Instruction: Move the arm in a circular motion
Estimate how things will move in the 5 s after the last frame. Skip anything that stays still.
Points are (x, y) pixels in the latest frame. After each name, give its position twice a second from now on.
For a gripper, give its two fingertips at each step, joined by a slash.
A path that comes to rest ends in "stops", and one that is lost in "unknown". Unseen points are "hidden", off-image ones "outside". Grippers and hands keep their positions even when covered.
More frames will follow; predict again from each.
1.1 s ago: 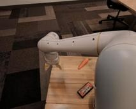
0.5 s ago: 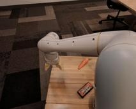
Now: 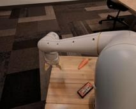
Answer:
robot's right gripper: (47, 72)/(61, 70) (47, 72)/(61, 70) (47, 72)/(61, 70) (47, 72)/(61, 70) (47, 72)/(61, 70) (47, 72)/(61, 70) (47, 72)/(61, 70) (47, 72)/(61, 70) (49, 71)/(62, 70) (52, 67)/(64, 65) (63, 63)/(75, 61)

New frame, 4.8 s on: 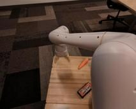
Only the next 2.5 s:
robot's right gripper: (58, 64)/(70, 62) (70, 63)/(82, 61) (78, 76)/(93, 77) (53, 85)/(67, 82) (48, 78)/(61, 72) (59, 64)/(71, 60)

